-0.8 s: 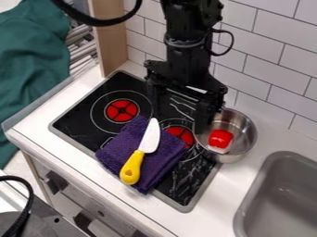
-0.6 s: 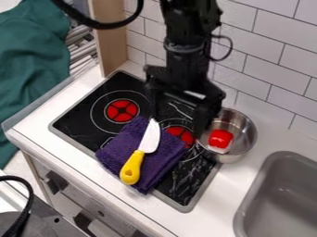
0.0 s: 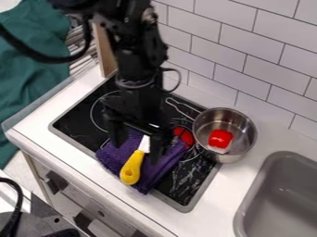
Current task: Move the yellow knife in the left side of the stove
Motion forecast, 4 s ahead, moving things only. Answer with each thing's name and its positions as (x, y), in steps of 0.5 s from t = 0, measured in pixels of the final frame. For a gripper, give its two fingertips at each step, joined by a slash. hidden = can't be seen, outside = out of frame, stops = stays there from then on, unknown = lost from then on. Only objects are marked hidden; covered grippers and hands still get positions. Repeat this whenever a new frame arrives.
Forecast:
toy knife with yellow handle: (141, 151) (141, 151) (141, 146) (142, 142) (134, 122) (125, 97) (120, 81) (122, 79) (123, 80)
black robot gripper: (117, 147)/(154, 164) (111, 160)/(145, 177) (116, 156)/(143, 168) (121, 151)/(141, 159) (117, 130)/(133, 136) (110, 104)/(124, 108) (106, 87)/(121, 90) (104, 78)/(124, 84) (94, 67)/(124, 76)

